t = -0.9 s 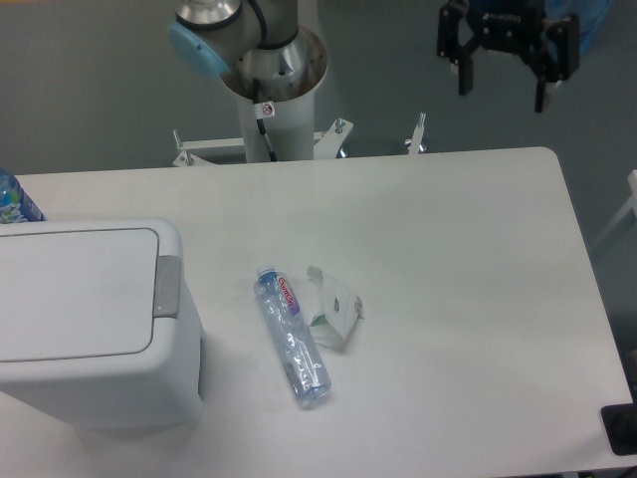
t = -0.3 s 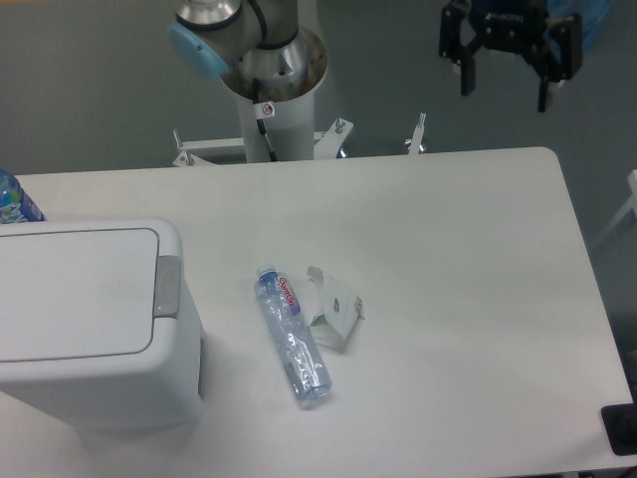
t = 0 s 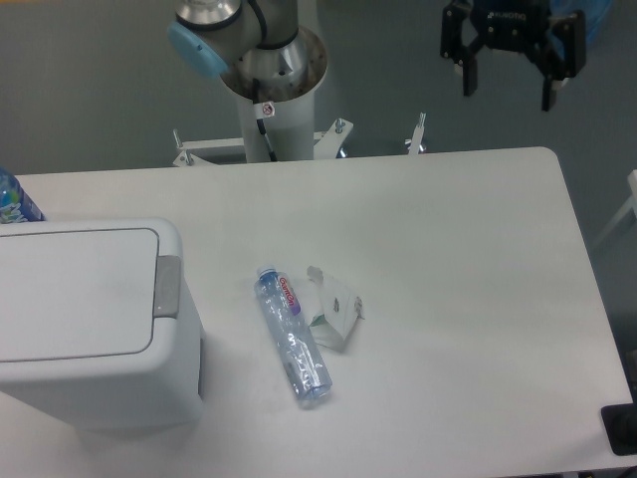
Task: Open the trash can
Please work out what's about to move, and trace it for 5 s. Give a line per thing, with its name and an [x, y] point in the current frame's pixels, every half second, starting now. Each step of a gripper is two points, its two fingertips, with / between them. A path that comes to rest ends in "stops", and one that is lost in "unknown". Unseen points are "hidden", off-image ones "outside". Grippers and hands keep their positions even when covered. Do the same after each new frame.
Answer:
gripper: [548, 103]/[475, 91] [535, 132]/[454, 132] [498, 187]/[415, 200] [444, 215]/[364, 230] [371, 255]/[293, 269] [307, 276]/[230, 288] [281, 280]/[204, 290] [267, 282]/[191, 291] [257, 283]/[181, 292] stops

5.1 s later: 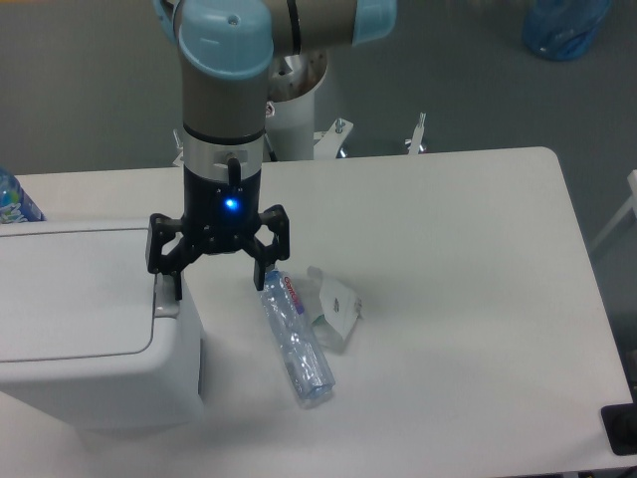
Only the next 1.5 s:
gripper: [257, 286]/[182, 295] [257, 288]/[182, 297] [258, 288]/[182, 297] [308, 275]/[225, 290]

